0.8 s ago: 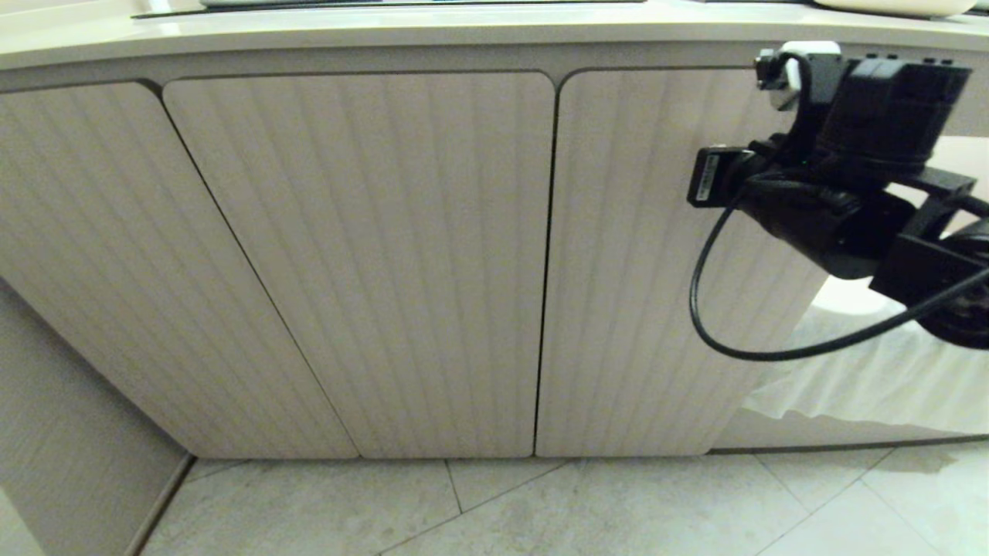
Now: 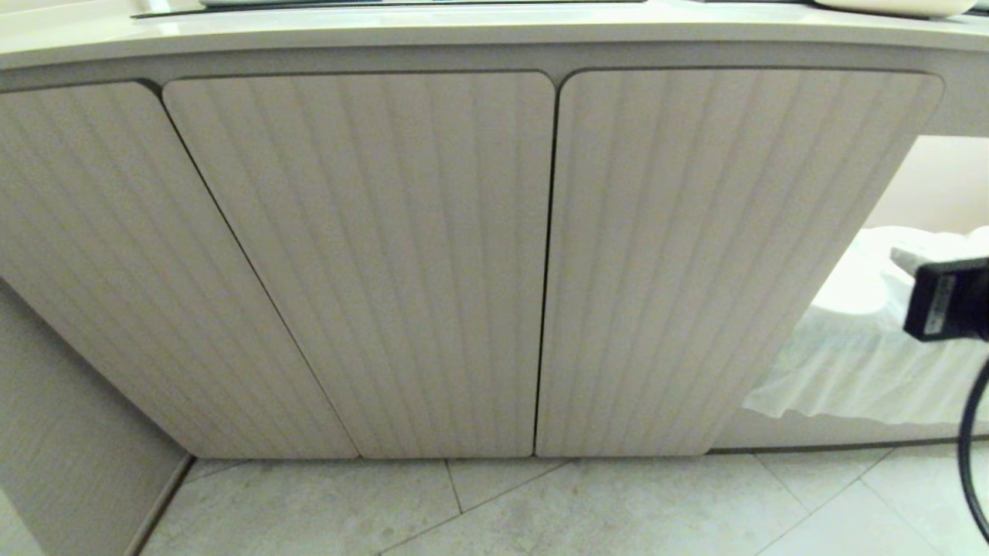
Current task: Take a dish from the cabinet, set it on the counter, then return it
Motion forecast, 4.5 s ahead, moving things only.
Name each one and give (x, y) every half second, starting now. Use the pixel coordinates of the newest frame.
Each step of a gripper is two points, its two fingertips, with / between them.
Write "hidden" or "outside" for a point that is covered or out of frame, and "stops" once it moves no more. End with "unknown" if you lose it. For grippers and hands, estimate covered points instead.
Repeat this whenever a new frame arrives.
robot's right gripper: (893, 252)/(898, 252) outside outside outside outside outside outside stops

